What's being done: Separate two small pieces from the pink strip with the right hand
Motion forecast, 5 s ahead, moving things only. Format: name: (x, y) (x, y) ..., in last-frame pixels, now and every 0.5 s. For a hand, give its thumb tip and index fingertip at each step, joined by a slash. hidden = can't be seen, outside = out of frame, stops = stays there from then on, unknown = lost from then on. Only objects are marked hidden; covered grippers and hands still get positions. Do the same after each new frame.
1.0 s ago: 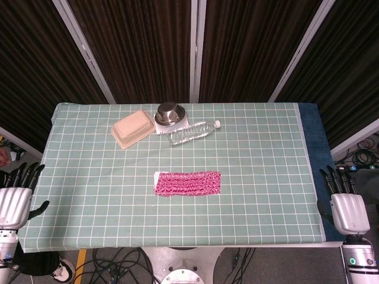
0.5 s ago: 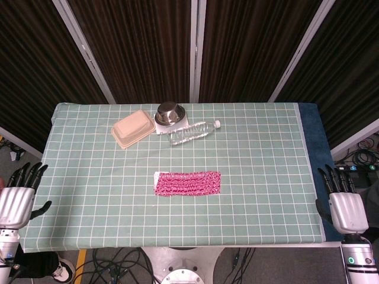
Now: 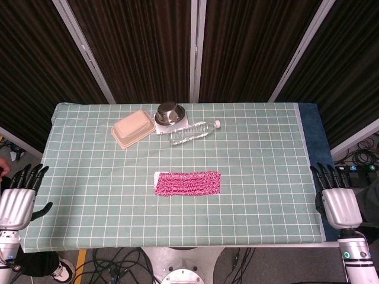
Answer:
pink patterned card: (213, 182) (213, 182) (213, 182) (213, 182) (214, 182) (221, 180) (229, 179) (235, 180) stops
left robot hand: (52, 204)/(48, 167) (47, 204)/(42, 167) (41, 203)/(34, 166) (39, 202)/(31, 165) (36, 202)/(28, 165) (36, 202)/(27, 165) (39, 201)/(31, 164) stops
right robot hand: (318, 193)/(311, 167) (277, 192)/(262, 167) (247, 193)/(233, 175) (229, 196)/(218, 180) (223, 195)/(211, 181) (230, 195)/(219, 179) (241, 195)/(230, 178) (252, 196)/(243, 179) (246, 196)/(236, 179) (252, 195)/(242, 178) (250, 194)/(240, 177)

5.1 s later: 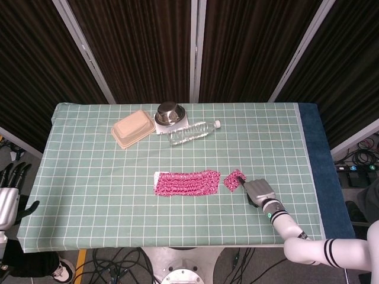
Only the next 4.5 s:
pink patterned card: (235, 180) (238, 178) (248, 177) stops
pink patterned card: (211, 182) (211, 182) (211, 182) (211, 182) (212, 182) (216, 184) (228, 191) (235, 204) stops
left robot hand: (39, 202)/(30, 164) (37, 203)/(28, 165) (37, 202)/(30, 165) (33, 202)/(25, 164) (26, 202)/(17, 164) (23, 202)/(14, 164) (26, 202)/(17, 163) (30, 202)/(20, 163) (31, 202)/(22, 164) (36, 201)/(28, 163)
right robot hand: (248, 194)/(238, 177) (249, 195)/(238, 178) (257, 194)/(248, 177) (237, 193)/(226, 175) (226, 193)/(215, 177) (231, 197)/(219, 181) (243, 205)/(231, 188) (250, 217)/(238, 201) (255, 205)/(241, 185) (307, 190)/(306, 157)

